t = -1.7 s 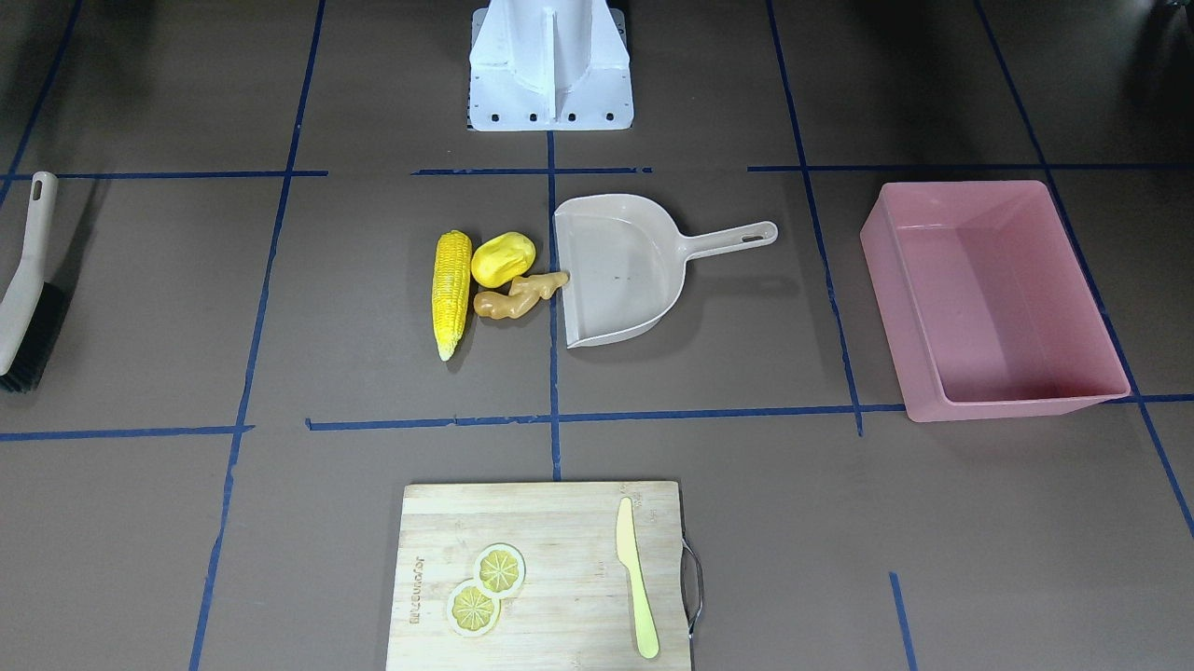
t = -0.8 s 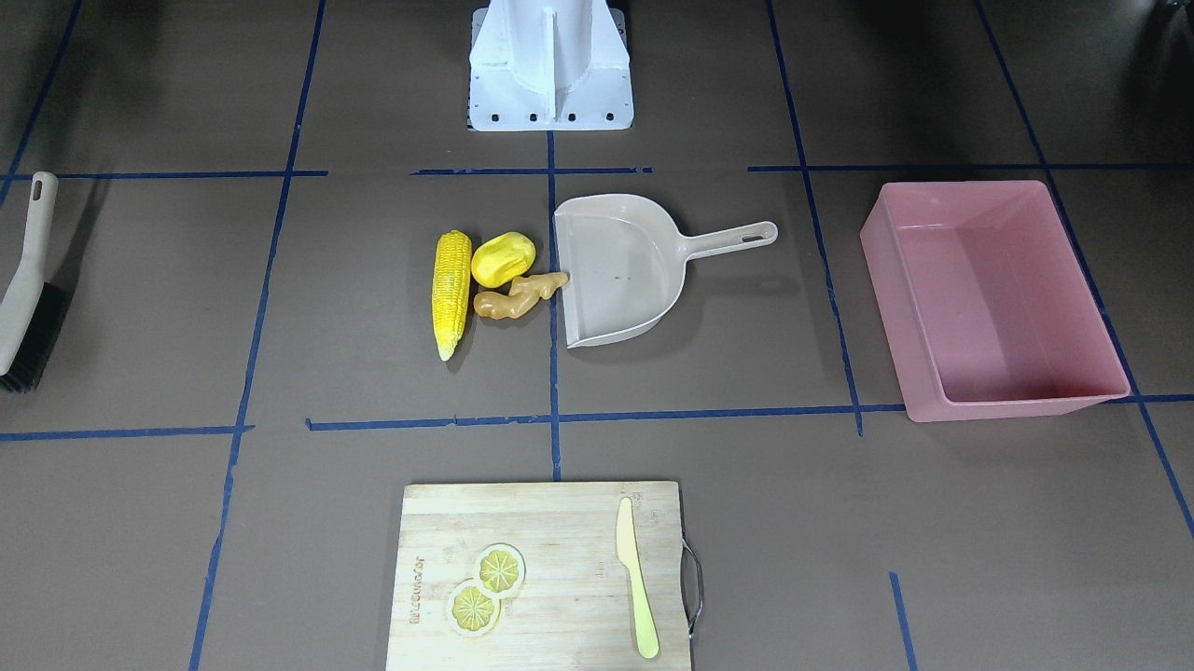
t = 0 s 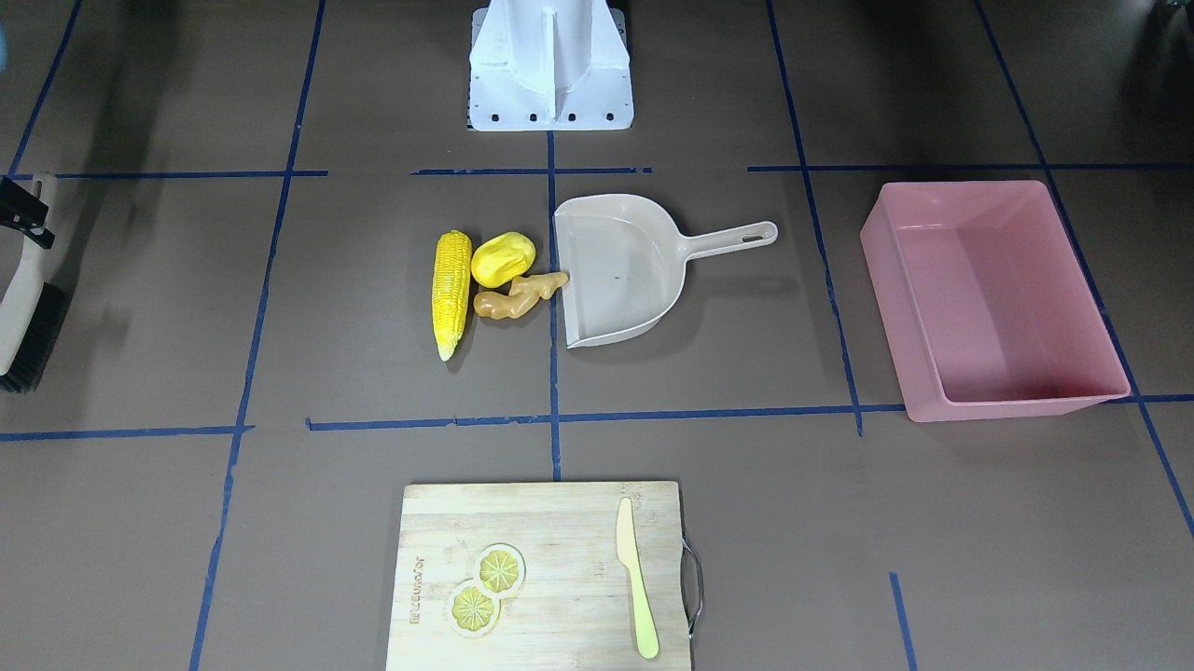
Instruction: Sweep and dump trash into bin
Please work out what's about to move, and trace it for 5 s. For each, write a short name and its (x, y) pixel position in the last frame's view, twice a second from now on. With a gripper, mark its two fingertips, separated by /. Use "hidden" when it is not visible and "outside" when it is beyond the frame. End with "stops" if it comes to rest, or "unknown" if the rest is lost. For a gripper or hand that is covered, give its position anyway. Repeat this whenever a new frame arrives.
white brush with black bristles: (30, 291) (30, 291) (30, 291) (41, 292) (63, 296) (76, 303) (86, 311) (95, 319) stops
robot's left gripper: outside outside outside outside outside outside/(1161, 244) (1055, 322)/(992, 261) (804, 284)/(779, 219) (722, 268)/(709, 208) (709, 263)/(698, 206) (713, 274)/(702, 218)
robot's right gripper: (48, 251)/outside (64, 240)/outside (77, 245)/(21, 247) (65, 250)/(46, 251) (86, 247)/(66, 249) (117, 267)/(97, 269) stops

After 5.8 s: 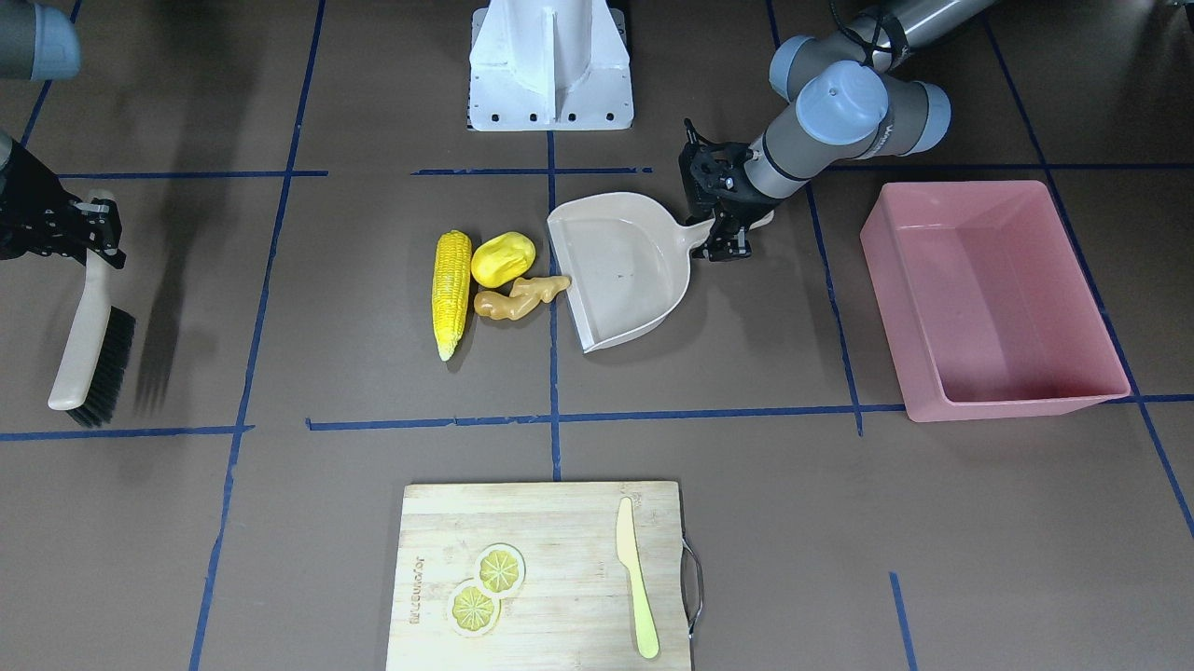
white brush with black bristles: (93, 319) (92, 319) (91, 319) (93, 318) (102, 313) (110, 309) (187, 291) (291, 267) (385, 247) (430, 249) (473, 252)
yellow corn cob: (451, 293) (451, 293) (451, 293) (451, 293) (451, 293) (451, 293) (451, 293) (451, 293) (451, 293) (482, 296) (515, 300)
yellow toy potato: (504, 259) (504, 259) (504, 259) (504, 259) (504, 259) (504, 259) (504, 259) (504, 259) (504, 259) (532, 254) (562, 249)
tan ginger root: (520, 298) (516, 293) (516, 295) (517, 296) (517, 296) (517, 296) (517, 296) (517, 296) (517, 296) (532, 305) (547, 314)
robot's left gripper: (692, 261)/(685, 228) (681, 269)/(677, 249) (687, 273)/(682, 253) (703, 276)/(699, 257) (708, 260)/(705, 240) (703, 268)/(699, 248) (700, 270)/(696, 250) stops
robot's right gripper: (120, 270)/(99, 272) (119, 270)/(99, 272) (119, 270)/(99, 272) (118, 269)/(98, 272) (118, 269)/(98, 272) (131, 265)/(111, 268) (211, 242)/(192, 244) (312, 228)/(295, 230) (398, 209)/(382, 211) (449, 210)/(433, 213) (487, 219)/(470, 222)

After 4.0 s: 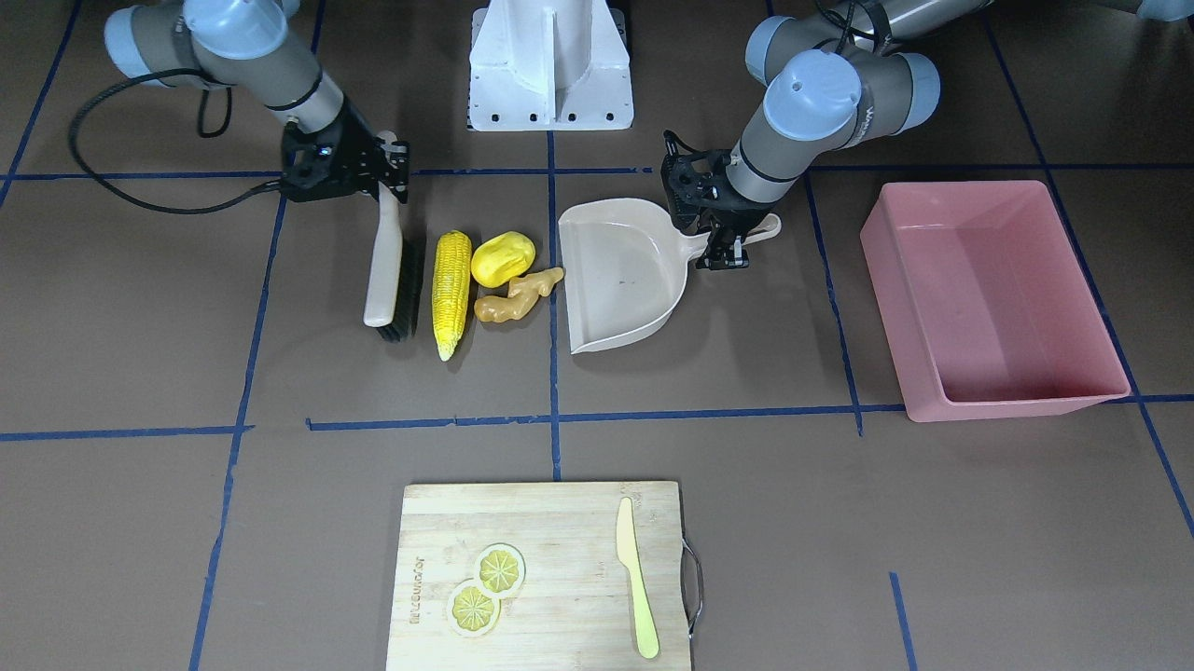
white brush with black bristles: (390, 246) (432, 249) (475, 252) (510, 251) (538, 245) (557, 237) (562, 232) (550, 229) (538, 226) (516, 229) (494, 233)
yellow corn cob: (451, 293) (484, 296) (517, 300) (548, 300) (574, 296) (588, 296) (594, 297) (591, 297) (588, 298) stops
yellow toy potato: (504, 259) (534, 254) (563, 249) (591, 243) (616, 237) (631, 239) (639, 241) (637, 242) (634, 242) (629, 241) (623, 239)
tan ginger root: (517, 296) (532, 305) (548, 314) (579, 315) (620, 309) stops
robot's right gripper: (402, 208)/(386, 211) (450, 210)/(434, 213) (489, 219)/(473, 223) (531, 215)/(514, 218) (548, 207)/(532, 211) (572, 205)/(556, 209) (577, 199)/(561, 203) (562, 190)/(545, 193) (547, 191)/(530, 193) (536, 190)/(519, 192) (507, 187)/(490, 188)

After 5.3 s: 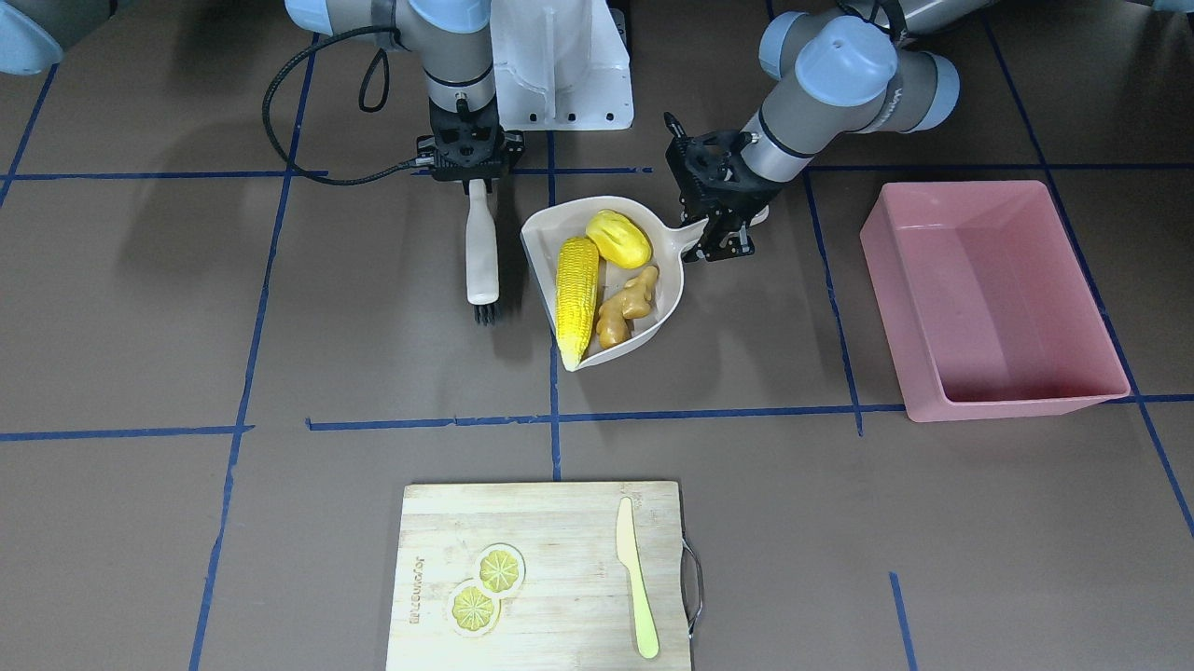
white brush with black bristles: (481, 235) (473, 241) (464, 247) (456, 253) stops
white dustpan: (629, 276) (726, 293) (823, 310) (920, 327) (1019, 357) (1075, 350) (1117, 336) (1138, 314) (1159, 292) (1153, 287) (1146, 283)
yellow corn cob: (576, 300) (680, 319) (784, 338) (888, 357) (987, 383) (1035, 376) (1055, 363) (997, 352) (938, 340) (929, 340) (923, 341)
yellow toy potato: (619, 239) (715, 252) (811, 265) (907, 279) (1004, 307) (1060, 304) (1097, 293) (1084, 273) (1072, 253) (1021, 268) (968, 286)
tan ginger root: (627, 308) (733, 326) (838, 345) (944, 364) (1046, 387) (1096, 380) (1125, 364) (1101, 336) (1078, 307) (1030, 333) (982, 361)
robot's left gripper: (683, 264)/(674, 244) (738, 261)/(727, 239) (840, 265)/(827, 242) (982, 302)/(964, 278) (1116, 334)/(1095, 310) (1188, 323)/(1168, 300) outside/(1187, 296) outside outside outside outside
robot's right gripper: (489, 198)/(471, 199) (474, 209)/(455, 210) (466, 213)/(447, 214) (462, 215)/(444, 216) stops

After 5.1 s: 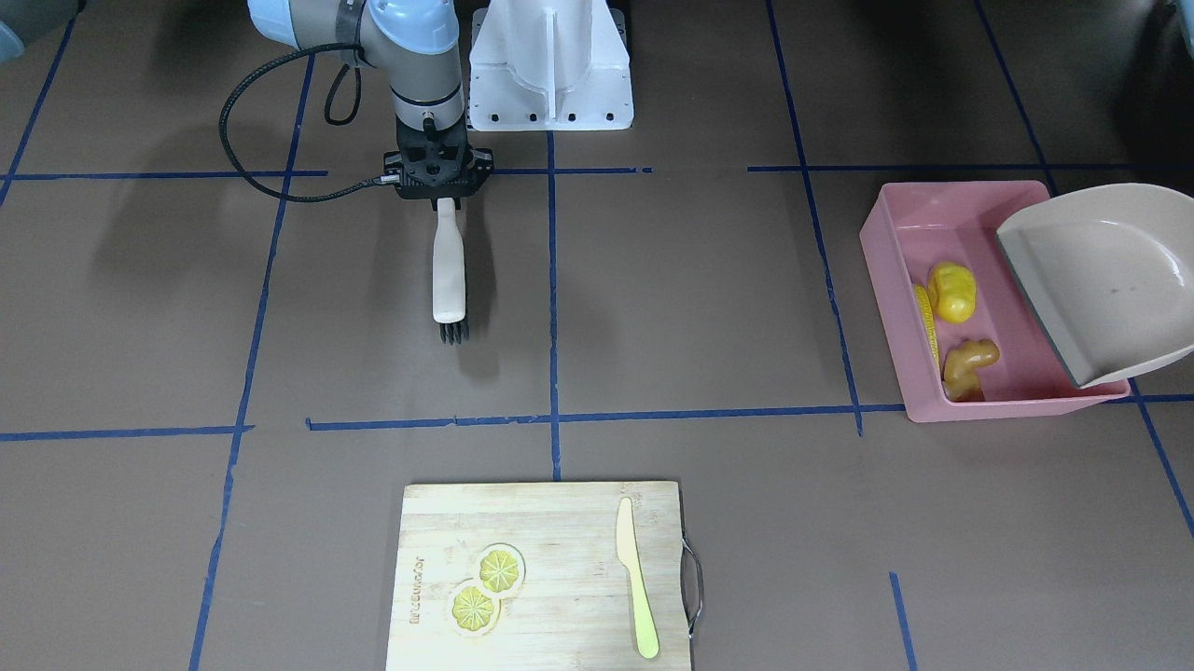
white dustpan: (1144, 281) (1023, 274) (902, 267) (794, 262) (732, 265) (670, 268) (650, 272) stops
robot's left gripper: outside (1182, 259)/(1161, 233) (986, 269)/(974, 243) (843, 256)/(837, 232) (748, 259)/(744, 239) (705, 270)/(701, 250) (689, 279)/(685, 258) (691, 288)/(684, 248) (706, 288)/(691, 231) (754, 274)/(721, 217) (917, 311)/(851, 268)

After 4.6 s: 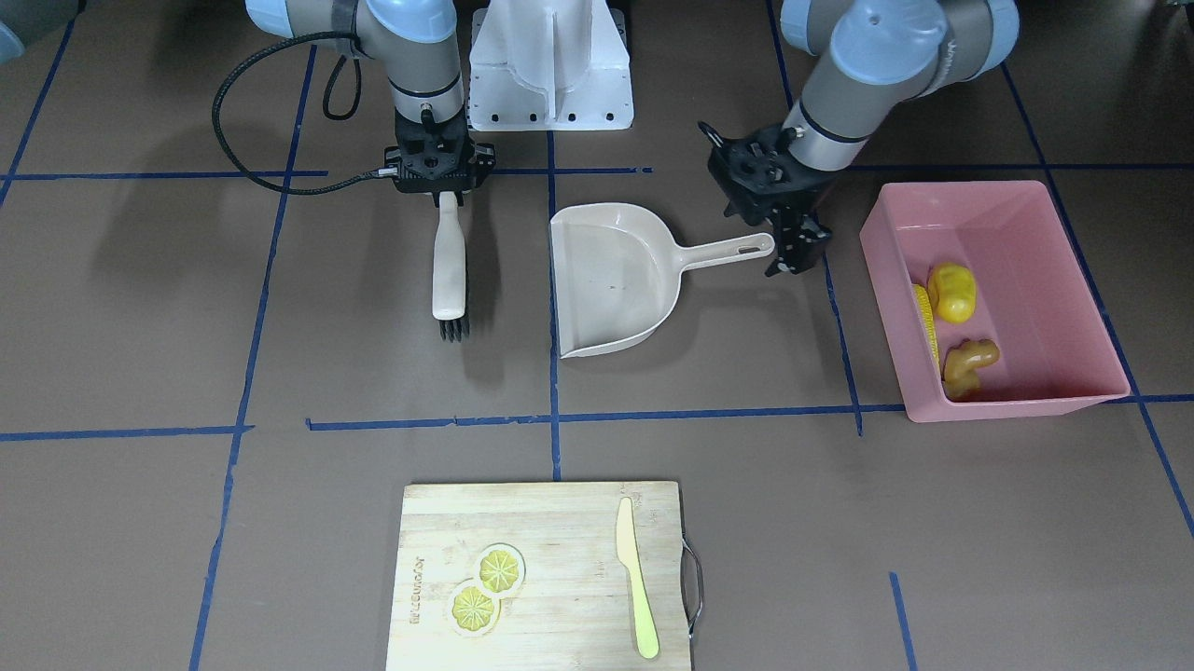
white brush with black bristles: (450, 250) (448, 251) (447, 252) (446, 253) (431, 260) (415, 267) (338, 283) (243, 285) (150, 284) (57, 283) (42, 285)
robot's left gripper: (767, 278)/(729, 222) (960, 315)/(888, 275) (1188, 303)/(1104, 286) outside outside outside outside outside stops
robot's right gripper: (459, 211)/(441, 212) (458, 213)/(439, 214) (456, 214)/(438, 215) (456, 214)/(438, 215) (456, 216)/(437, 216) (442, 222)/(423, 223) (346, 239)/(326, 239) (177, 251)/(155, 251) (76, 235)/(55, 235) (69, 243)/(48, 243) (68, 248)/(48, 248)

